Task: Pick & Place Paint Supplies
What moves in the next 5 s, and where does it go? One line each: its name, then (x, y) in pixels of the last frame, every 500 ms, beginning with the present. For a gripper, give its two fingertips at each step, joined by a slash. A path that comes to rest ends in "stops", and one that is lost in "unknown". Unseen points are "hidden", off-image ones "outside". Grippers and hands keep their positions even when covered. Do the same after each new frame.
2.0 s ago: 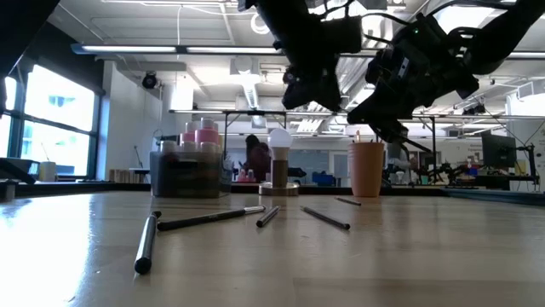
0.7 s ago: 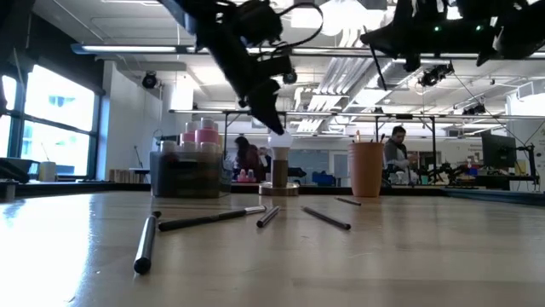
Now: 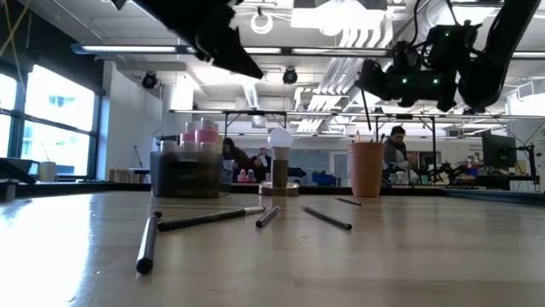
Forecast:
thin black paintbrush: (364, 101) (361, 123) (360, 133) (364, 144) (367, 155) (370, 162) stops
robot's left gripper: (263, 76)/(263, 76) (267, 55)/(267, 55) (267, 56)/(267, 56) (267, 56)/(267, 56) (267, 57)/(267, 57) (267, 57)/(267, 57) (264, 60)/(264, 60) (269, 52)/(269, 52) (273, 45)/(273, 45) (273, 46)/(273, 46) (282, 61)/(282, 61)
robot's right gripper: (355, 83)/(355, 83) (346, 100)/(347, 100) (346, 110)/(347, 110) (343, 115)/(350, 114) (350, 50)/(360, 51) (371, 56)/(376, 60) (394, 26)/(390, 41) outside/(402, 16) outside (420, 31)/(420, 31) (433, 69)/(433, 70)

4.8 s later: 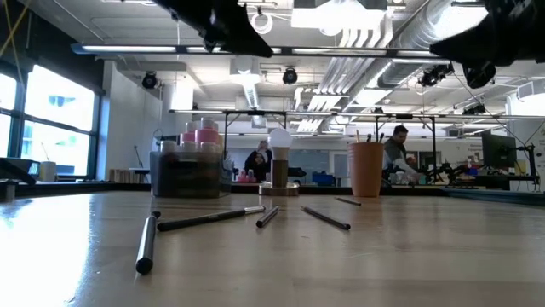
black paintbrush with gold tip: (347, 201) (347, 201) (347, 201) (347, 201) (347, 201) (336, 201) (306, 201) (277, 201) (246, 201) (227, 200) (227, 200)
robot's left gripper: (273, 54)/(273, 54) (303, 74)/(303, 74) (325, 111)/(325, 111) (335, 158)/(336, 158) (343, 167)/(343, 167) (347, 183)/(347, 183) (345, 187)/(345, 187) (350, 197)/(350, 197) (353, 208)/(353, 208) (271, 158)/(271, 158) (278, 163)/(278, 163)
robot's right gripper: (430, 50)/(430, 50) (434, 73)/(434, 73) (434, 61)/(434, 62) (437, 62)/(437, 62) (437, 63)/(437, 63) (437, 64)/(437, 64) (437, 64)/(437, 64) (437, 64)/(437, 64) (437, 66)/(437, 66) (438, 70)/(438, 70) (438, 71)/(438, 71)

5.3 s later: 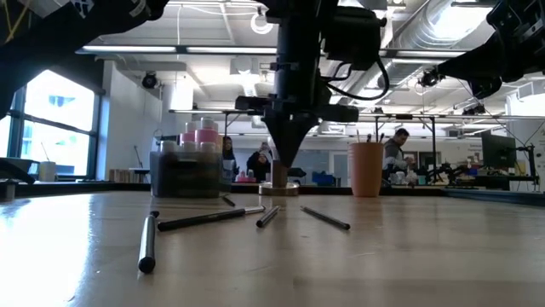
black paintbrush with gold tip: (227, 200) (227, 200) (227, 200) (227, 200) (227, 200) (227, 200) (227, 200) (227, 200) (227, 200) (214, 200) (207, 200)
robot's left gripper: (284, 165)/(284, 165) (353, 159)/(353, 159) (376, 150)/(376, 150) (384, 153)/(384, 153) (355, 182)/(355, 182) (299, 153)/(299, 153) (258, 146)/(258, 146) (252, 196)/(252, 196) (229, 208)/(229, 208) (188, 202)/(188, 202) (210, 167)/(210, 167)

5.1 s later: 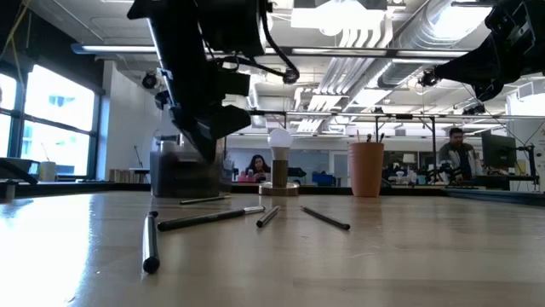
black paintbrush with gold tip: (205, 200) (210, 200) (208, 200) (198, 200) (189, 200) stops
robot's left gripper: (211, 160)/(211, 160) (210, 173)/(210, 173) (228, 183)/(228, 183) (220, 198)/(220, 198) (236, 173)/(236, 173) (224, 153)/(224, 153) (190, 153)/(190, 153) (186, 156)/(186, 156) (184, 161)/(184, 161) (160, 160)/(160, 160) (155, 185)/(155, 185)

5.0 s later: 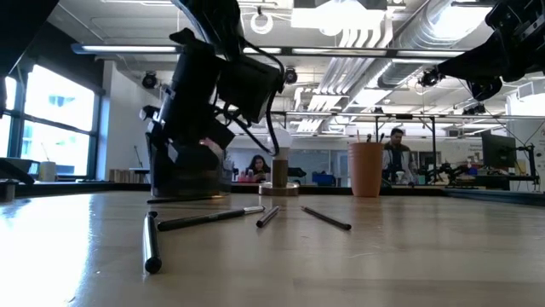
black paintbrush with gold tip: (185, 200) (185, 200) (185, 200) (185, 200) (185, 200) (185, 200) (185, 200) (185, 200) (194, 200) (207, 201) (222, 202)
robot's left gripper: (155, 185)/(155, 185) (172, 153)/(172, 153) (204, 160)/(204, 160) (180, 142)/(180, 142) (187, 135)/(187, 135) (177, 146)/(182, 145) (163, 191)/(169, 195) (158, 205)/(164, 209) (157, 211)/(158, 212) (167, 212)/(167, 212) (192, 210)/(192, 210)

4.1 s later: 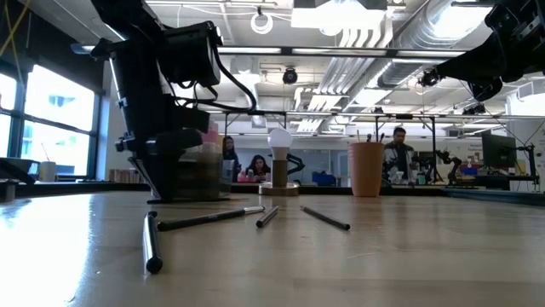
black paintbrush with gold tip: (196, 200) (210, 201) (224, 202) (236, 203) stops
robot's left gripper: (157, 211)/(157, 212) (170, 213)/(170, 213) (192, 210)/(192, 210) (193, 209)/(193, 209) (192, 210)/(192, 210) (192, 209)/(193, 210) (193, 191)/(194, 192) (258, 135)/(263, 133) (278, 169)/(283, 168) (289, 180)/(294, 181) (286, 207)/(291, 211)

